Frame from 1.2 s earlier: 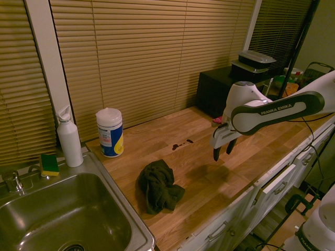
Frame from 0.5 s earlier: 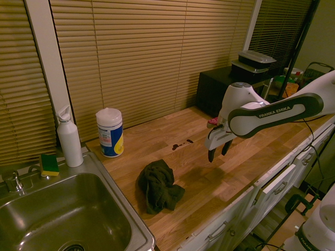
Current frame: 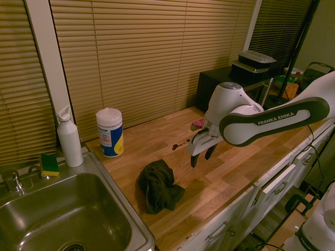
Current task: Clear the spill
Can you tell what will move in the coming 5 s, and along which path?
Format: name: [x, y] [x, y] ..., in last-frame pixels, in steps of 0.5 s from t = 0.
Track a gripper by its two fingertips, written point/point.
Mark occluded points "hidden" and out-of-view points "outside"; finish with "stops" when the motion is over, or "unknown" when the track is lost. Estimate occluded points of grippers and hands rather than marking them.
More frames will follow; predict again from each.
dark green cloth: [160, 187] [160, 187] [160, 187] [160, 188] [160, 188] [162, 188] [164, 184] [171, 171] [180, 155] [188, 144] [187, 145]
gripper: [208, 157]/[195, 164] [182, 159]/[168, 166] [169, 171]/[153, 179] [168, 176]/[153, 184] [167, 177]/[154, 185] [165, 178]/[158, 184] [166, 176]/[163, 180] [174, 161]/[171, 164] [183, 148]/[180, 150] [193, 136]/[190, 138] [199, 131]/[196, 133]

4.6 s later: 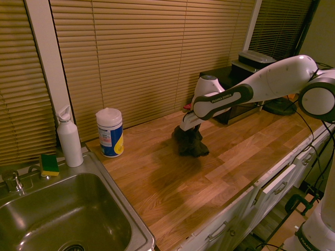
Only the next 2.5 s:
dark green cloth: [190, 141] [186, 145] [182, 150] [173, 157] [164, 166] [155, 175]
gripper: [195, 134]/[192, 136] [198, 132]/[195, 133] [184, 143]/[181, 145] [167, 158]/[163, 160] [156, 166]/[152, 169] [154, 168]/[149, 171]

